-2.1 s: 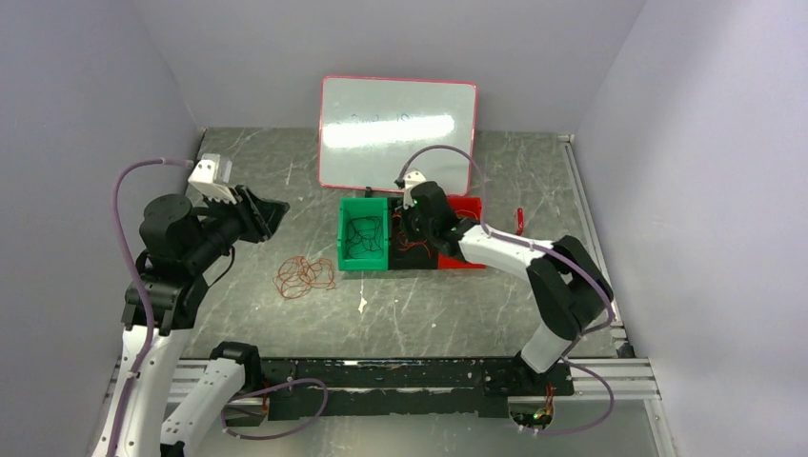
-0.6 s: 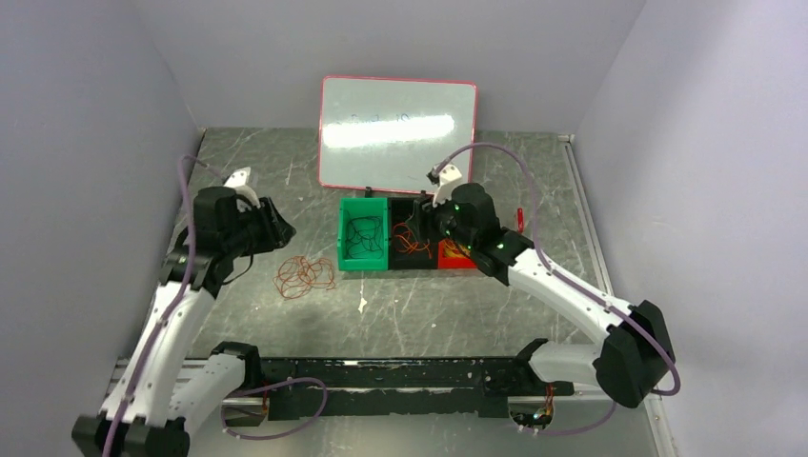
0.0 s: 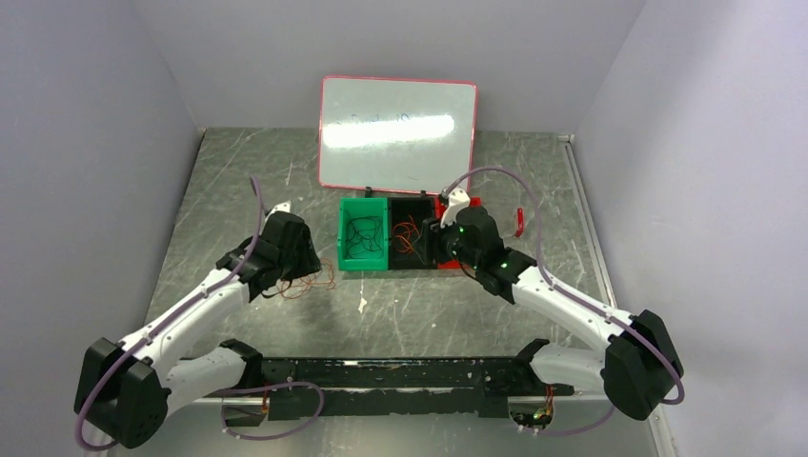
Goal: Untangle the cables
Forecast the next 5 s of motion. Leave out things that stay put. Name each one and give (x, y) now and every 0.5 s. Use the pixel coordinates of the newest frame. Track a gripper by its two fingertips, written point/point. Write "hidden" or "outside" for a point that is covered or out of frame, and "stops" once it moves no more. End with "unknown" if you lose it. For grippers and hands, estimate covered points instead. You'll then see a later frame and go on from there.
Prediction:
orange cable: (304, 275) (304, 275) (304, 275) (309, 265) (302, 243) (294, 222) (293, 211) (280, 173) (290, 141) (316, 182) (349, 220)
orange cable: (300, 279) (300, 279) (300, 279) (304, 274) (309, 274) (314, 274) (316, 279) (304, 285) (313, 303) stops
robot's left gripper: (303, 267)/(319, 262) (304, 263)/(316, 259) (307, 262)/(310, 261) (300, 231)/(300, 231) (287, 206)/(287, 206) (278, 189)/(278, 189) (282, 184)/(283, 184) (249, 132)/(249, 132) (257, 103)/(257, 104) (293, 140)/(294, 140) (335, 188)/(335, 189)
robot's right gripper: (413, 244)/(429, 239) (416, 238)/(431, 233) (417, 239)/(432, 234) (414, 238)/(429, 230) (377, 234)/(388, 215) (315, 242)/(323, 219) (280, 243)/(285, 230) (309, 289)/(311, 285) (332, 303)/(337, 294) (356, 262)/(367, 246) (383, 237)/(398, 222)

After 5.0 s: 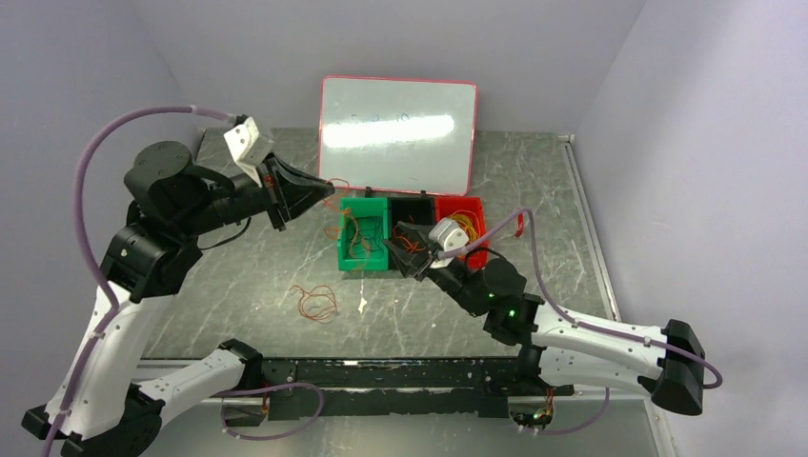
orange cable: (348, 220) (352, 233) (350, 246) (354, 246) (387, 242) (417, 225) (416, 221) (410, 224) (411, 234) stops
robot's left gripper: (334, 187)/(334, 187) (345, 206)/(345, 206) (345, 214)/(345, 214) (344, 216)/(344, 216) (341, 227)/(345, 240) (332, 227)/(344, 240) (327, 226)/(341, 236) (323, 227)/(337, 235) (321, 228)/(335, 235) stops
robot's right gripper: (383, 237)/(397, 222) (365, 244)/(379, 224) (349, 238)/(361, 220) (342, 240)/(344, 238) (378, 208)/(379, 208) (421, 177)/(421, 177) (419, 175)/(420, 175) (411, 186)/(412, 186) (410, 207)/(410, 207) (408, 214)/(408, 214) (404, 214)/(413, 208)

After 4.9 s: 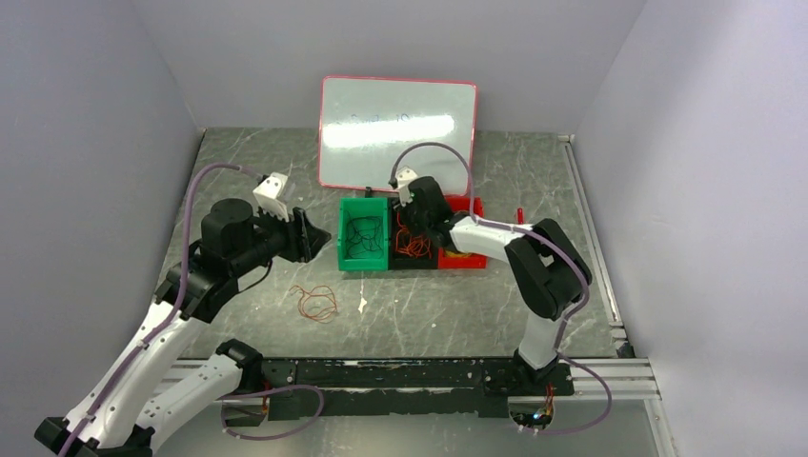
orange cable: (316, 303) (316, 303) (316, 303) hidden (316, 303) (316, 303) (316, 303) (316, 303) (316, 303) (314, 292) (312, 274)
robot's left gripper: (315, 228)/(330, 234) (314, 231)/(330, 236) (319, 272)/(333, 270) (324, 306)/(340, 302) (319, 297)/(337, 291) (320, 292)/(335, 288) (325, 282)/(327, 281) (314, 283)/(331, 279) (324, 295)/(343, 287) (329, 294)/(333, 293) (325, 273)/(325, 273)
robot's right gripper: (406, 219)/(413, 214) (406, 203)/(417, 195) (411, 232)/(423, 225) (413, 236)/(426, 229) (415, 236)/(427, 230) (413, 237)/(426, 231) stops

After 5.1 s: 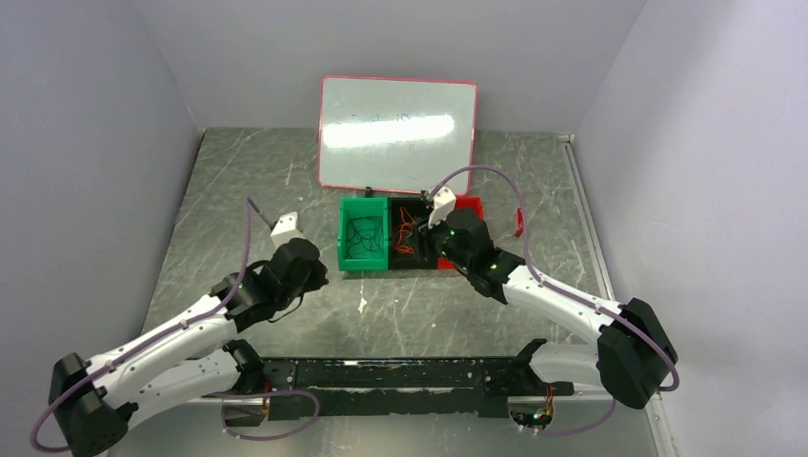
orange cable: (312, 271) (298, 236) (295, 217) (307, 217) (312, 214) (320, 212) (365, 189) (402, 198) (409, 215) (409, 226) (410, 231)
robot's left gripper: (324, 267)/(324, 267) (309, 239)/(309, 239) (307, 220)/(307, 220) (321, 218)/(322, 218) (325, 217)/(325, 217) (323, 218)/(324, 218) (307, 219)/(326, 221) (313, 230)/(338, 232) (318, 231)/(341, 234) stops
robot's right gripper: (406, 238)/(419, 231) (390, 240)/(401, 230) (345, 263)/(353, 243) (316, 249)/(327, 226) (308, 240)/(317, 222) (313, 227)/(313, 227) (354, 203)/(354, 203) (397, 205)/(398, 205) (405, 215)/(405, 214) (403, 230)/(403, 230) (400, 230)/(400, 230)

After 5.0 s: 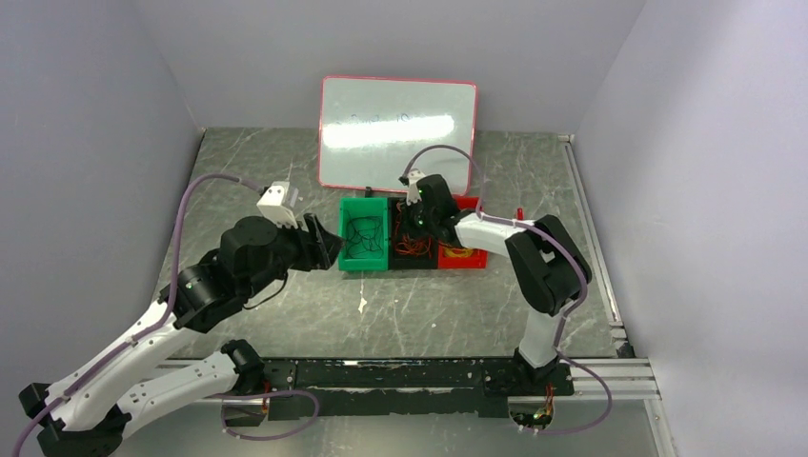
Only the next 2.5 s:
robot's left gripper: (320, 236)/(343, 239) (318, 237)/(342, 239) (319, 239)/(344, 242) (302, 225)/(332, 222) (265, 240)/(300, 233) (255, 254)/(288, 241)
robot's right gripper: (399, 229)/(400, 229) (397, 222)/(407, 218) (404, 216)/(416, 210) (428, 195)/(463, 181) (475, 228)/(513, 224) (495, 224)/(529, 236)

